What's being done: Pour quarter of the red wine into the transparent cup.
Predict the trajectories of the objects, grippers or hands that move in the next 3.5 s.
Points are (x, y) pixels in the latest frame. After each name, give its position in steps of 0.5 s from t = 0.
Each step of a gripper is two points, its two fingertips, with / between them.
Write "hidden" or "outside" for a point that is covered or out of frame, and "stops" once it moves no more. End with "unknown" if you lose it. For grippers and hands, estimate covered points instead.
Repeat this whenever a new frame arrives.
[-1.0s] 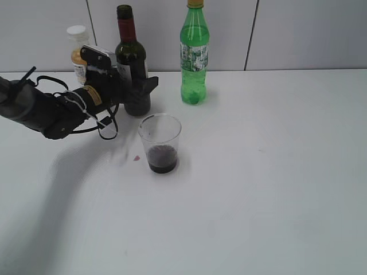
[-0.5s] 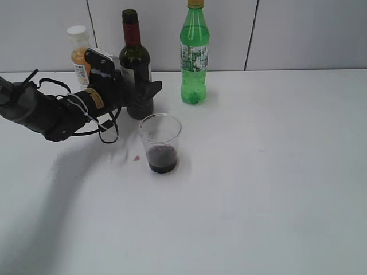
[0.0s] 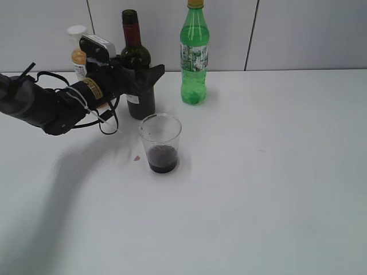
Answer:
robot's left gripper: (141, 57)/(162, 67) (135, 14)/(158, 26) outside outside outside outside stops

